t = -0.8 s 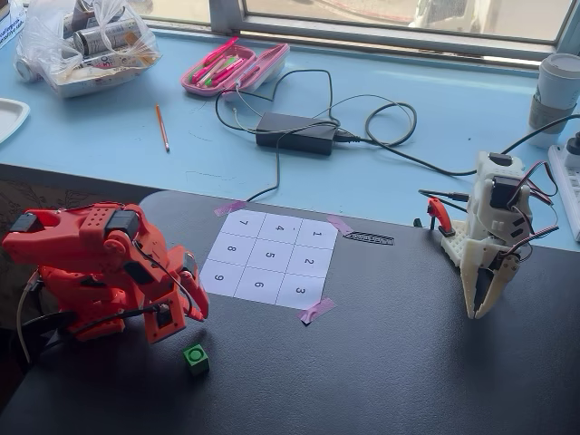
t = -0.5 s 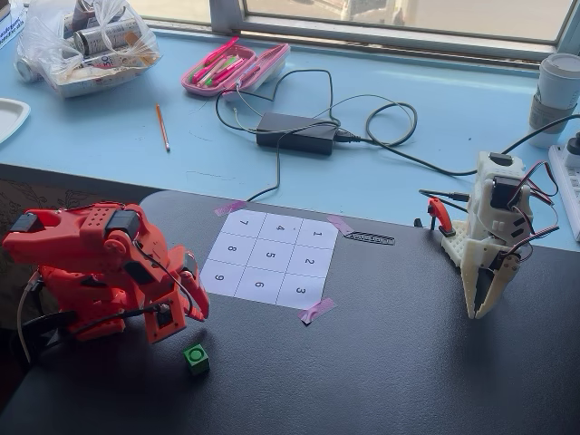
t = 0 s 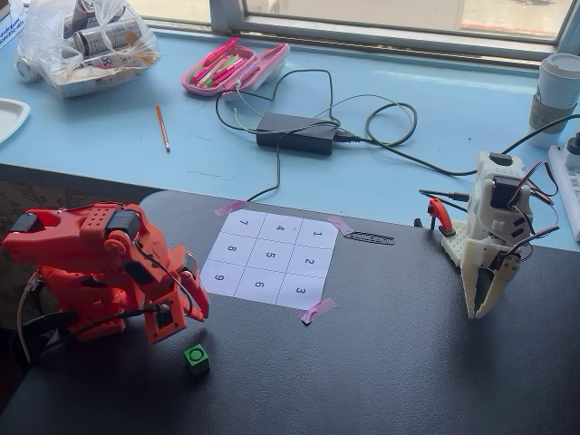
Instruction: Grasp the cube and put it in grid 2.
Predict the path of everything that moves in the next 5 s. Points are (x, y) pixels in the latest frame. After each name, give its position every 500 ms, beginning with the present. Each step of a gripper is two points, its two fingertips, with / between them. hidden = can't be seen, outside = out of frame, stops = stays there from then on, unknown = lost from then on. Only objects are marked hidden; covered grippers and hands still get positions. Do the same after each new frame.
green cube: (196, 359) (196, 359) (196, 359) (196, 359) (196, 359) (196, 359) (196, 359) (195, 359) (193, 358) (204, 349) (256, 298)
left gripper: (203, 321)/(207, 317) (204, 321)/(207, 317) (204, 321)/(208, 317) (204, 319)/(211, 314) (200, 320)/(216, 317) (189, 330)/(216, 333) (178, 341)/(216, 350) (176, 351)/(207, 364) (184, 358)/(205, 363) (196, 348)/(218, 352) (248, 300)/(268, 297)

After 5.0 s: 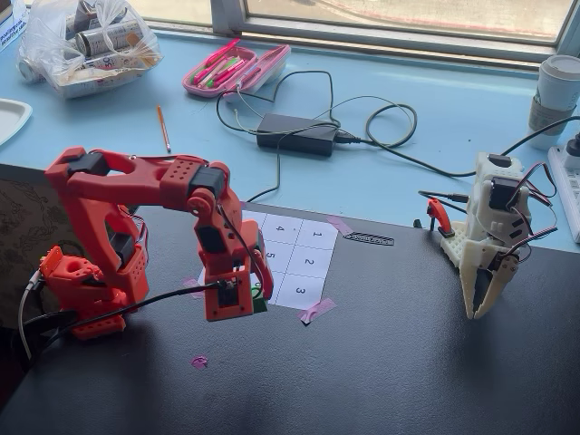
green cube: (256, 298) hidden (298, 261) (306, 254) stops
left gripper: (248, 300)/(268, 297) (282, 251)/(301, 244) (291, 260)/(310, 252) (299, 258)/(317, 250) (299, 258)/(318, 250) (298, 259)/(324, 247) (302, 230)/(336, 213) (257, 257)/(280, 246) (203, 314)/(211, 311) (196, 328)/(201, 326) (198, 329)/(203, 327)

